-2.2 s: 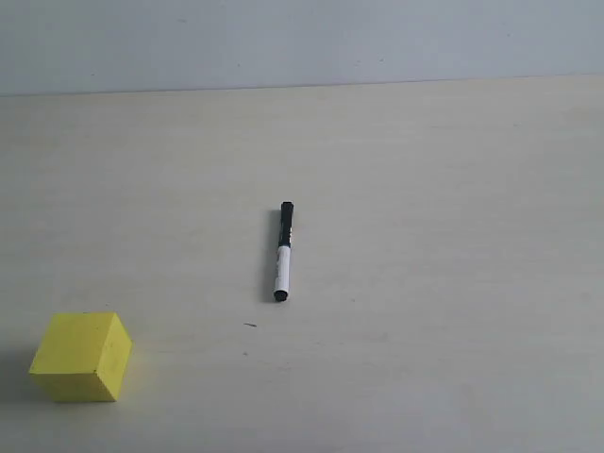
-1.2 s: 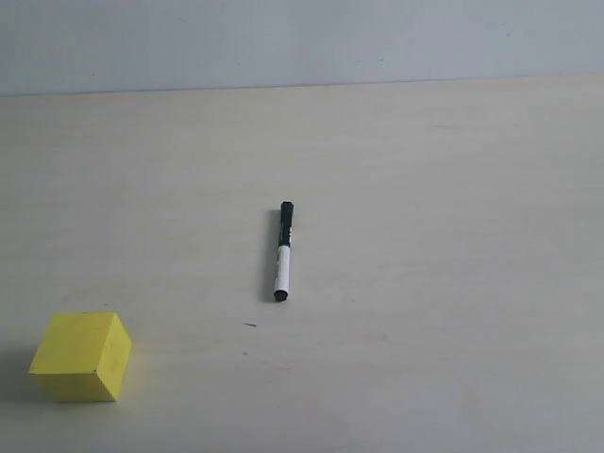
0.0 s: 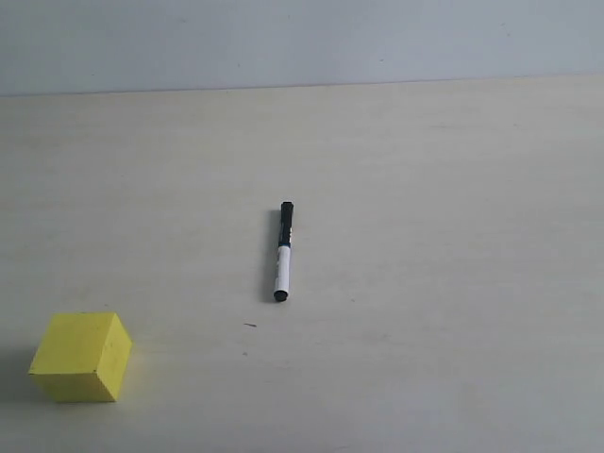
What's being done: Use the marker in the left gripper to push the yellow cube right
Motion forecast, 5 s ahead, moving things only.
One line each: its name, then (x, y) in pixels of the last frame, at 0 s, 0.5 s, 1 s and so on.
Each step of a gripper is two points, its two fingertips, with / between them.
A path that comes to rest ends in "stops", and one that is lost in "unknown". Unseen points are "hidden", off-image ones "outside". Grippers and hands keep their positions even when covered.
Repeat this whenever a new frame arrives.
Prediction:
black and white marker: (284, 251) (284, 251) (284, 251) (284, 251) (284, 251) (284, 251) (284, 251) (262, 219) (208, 140) (154, 61) hidden
robot's left gripper: outside outside (193, 112)/(193, 112) (249, 208)/(306, 218) (245, 247)/(302, 254) (257, 260)/(312, 265) (256, 270)/(310, 277) (273, 271)/(290, 274) (292, 154)/(305, 164) (113, 68)/(120, 88) outside

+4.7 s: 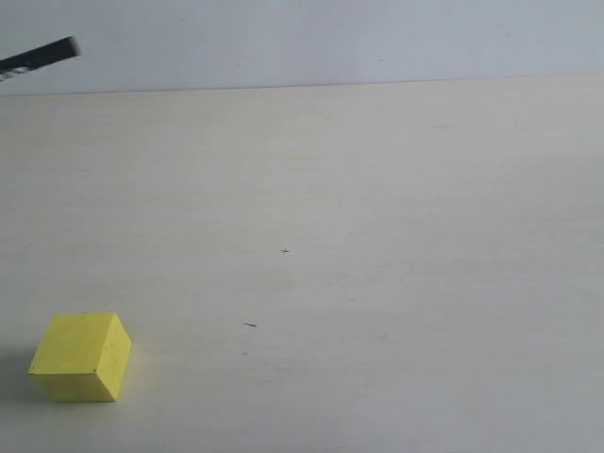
black and white marker: (0, 72) hidden (0, 329) (0, 333) (0, 345) (1, 353) (52, 347) (119, 338) (115, 321) (107, 311) (125, 311)
yellow cube: (81, 358) (81, 358) (81, 358) (81, 358) (81, 358) (113, 359) (177, 360) (237, 348) (256, 345) stops
robot's left gripper: outside outside outside outside outside outside (28, 338)/(15, 357) (56, 346)/(47, 367) (78, 299)/(70, 319) (85, 305)/(77, 324) (112, 308)/(103, 327)

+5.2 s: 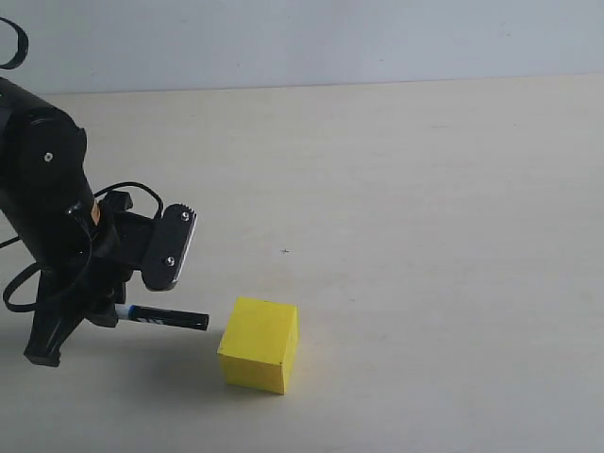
black and white marker: (136, 313) (149, 312) (161, 311) (190, 329) (218, 346) (286, 379) (264, 362) (311, 352) (317, 366) (360, 393) (350, 378)
yellow cube: (260, 344) (281, 350) (302, 355) (338, 361) (375, 367) (395, 375) (395, 375) (457, 377) (474, 380) (488, 383) (491, 383)
robot's left gripper: (114, 307)/(105, 326) (114, 304)/(105, 323) (139, 305)/(130, 325) (234, 323)/(227, 344) (193, 338)/(184, 358) (265, 373)/(256, 395) (237, 359)/(234, 381) (296, 335)/(294, 357) (294, 363)/(290, 386) (326, 382)/(325, 406) (312, 376)/(313, 400)

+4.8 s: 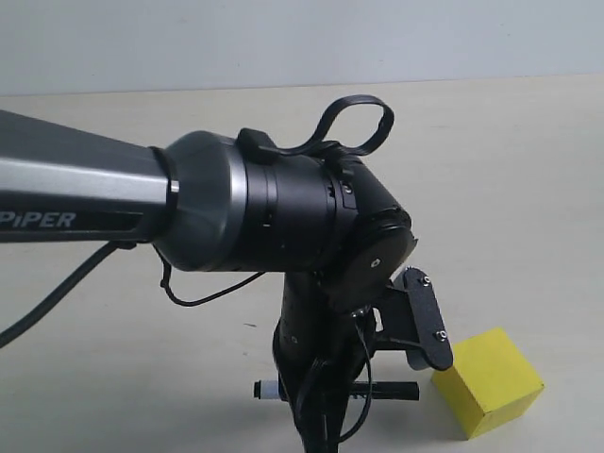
black and white marker: (336, 390) (371, 361) (352, 339) (319, 327) (337, 327) (302, 289) (266, 252) (260, 258) (264, 251) (299, 211) (296, 231)
yellow cube: (488, 383) (495, 382) (508, 379) stops
robot's left gripper: (307, 388)/(307, 412) (343, 361)/(345, 384) (316, 331)/(315, 353) (292, 323)/(291, 344) (340, 333)/(340, 355) (322, 336)/(323, 358) (243, 265)/(250, 282) (212, 273)/(221, 289) (255, 268)/(268, 281) (276, 254)/(295, 254) (294, 258)/(312, 255)

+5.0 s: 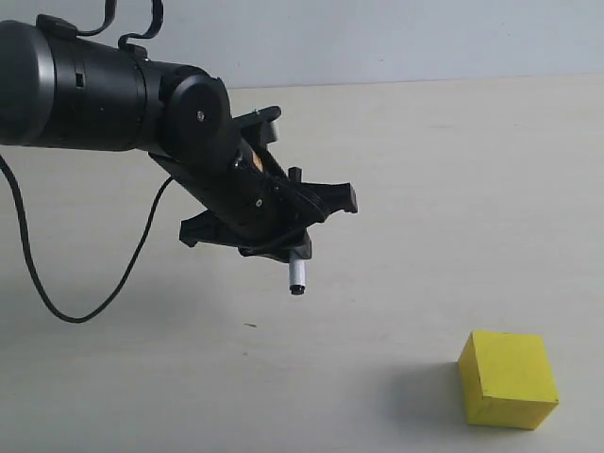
black and white marker: (296, 231) (285, 259) (287, 263) (284, 269) stops
robot's left gripper: (294, 258)/(312, 255) (283, 285)/(301, 282) (286, 290)/(303, 287) (283, 291)/(303, 288) (276, 291)/(314, 285) (277, 286)/(316, 280) (286, 212)/(299, 210) (238, 187)/(239, 187) (186, 243)/(186, 243) (184, 245)/(185, 245) outside

